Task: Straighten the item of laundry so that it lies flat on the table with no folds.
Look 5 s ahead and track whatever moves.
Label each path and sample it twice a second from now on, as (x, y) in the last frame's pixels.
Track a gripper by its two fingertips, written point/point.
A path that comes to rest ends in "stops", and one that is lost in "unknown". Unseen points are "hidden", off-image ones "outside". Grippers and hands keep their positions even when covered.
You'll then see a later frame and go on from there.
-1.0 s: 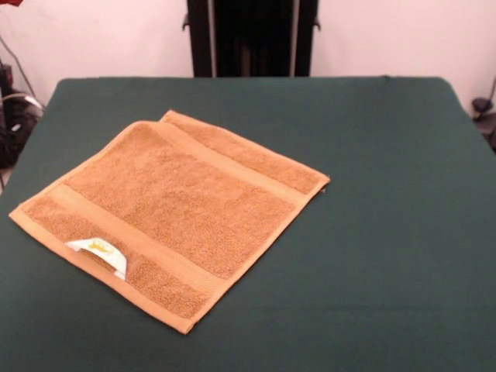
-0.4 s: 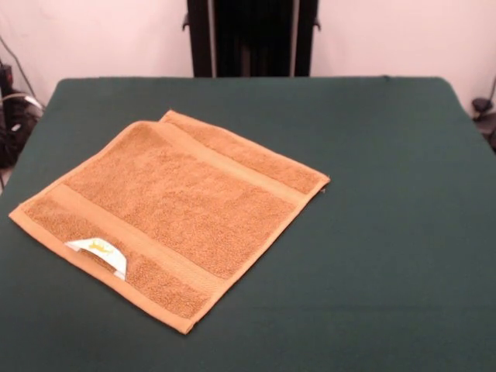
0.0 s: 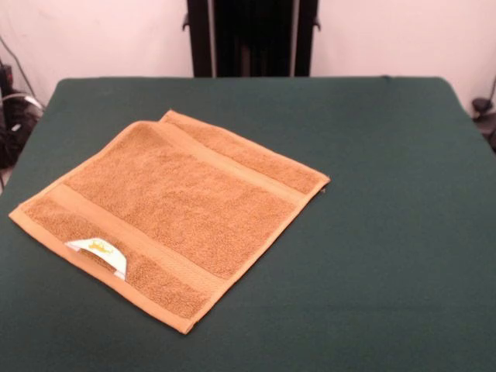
black two-finger gripper: outside (0, 95)/(6, 95) (5, 109)/(22, 108) outside outside outside (47, 272)/(65, 272) (75, 252)/(92, 251) (14, 145)/(34, 143) outside outside

